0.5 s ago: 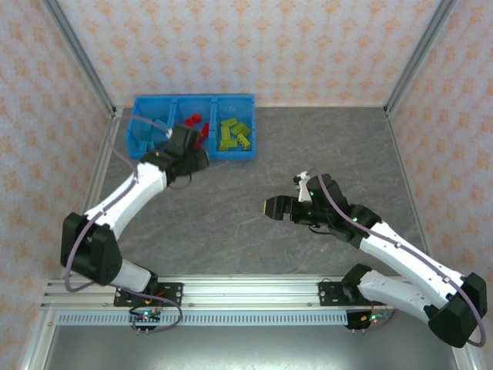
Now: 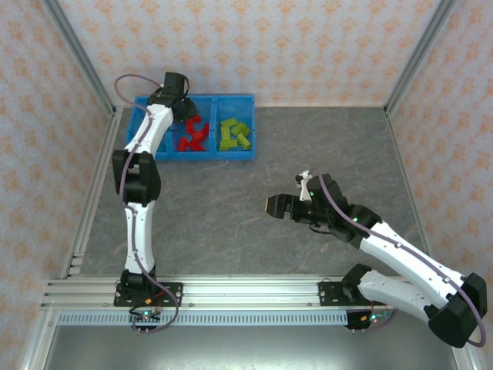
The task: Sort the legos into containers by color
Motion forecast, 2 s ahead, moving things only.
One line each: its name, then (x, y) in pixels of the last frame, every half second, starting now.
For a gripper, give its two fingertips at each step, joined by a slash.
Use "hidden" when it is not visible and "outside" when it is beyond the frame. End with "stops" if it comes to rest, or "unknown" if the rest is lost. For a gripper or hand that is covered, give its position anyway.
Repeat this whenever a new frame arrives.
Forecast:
robot's left gripper: (184, 115)/(190, 112) (183, 121)/(197, 114) (161, 165)/(184, 160) (135, 191)/(164, 185) (149, 178)/(175, 175)
robot's right gripper: (268, 204)/(287, 207) (286, 197)/(311, 202) (338, 174)/(366, 186) (341, 173)/(366, 182) (337, 169)/(363, 177)

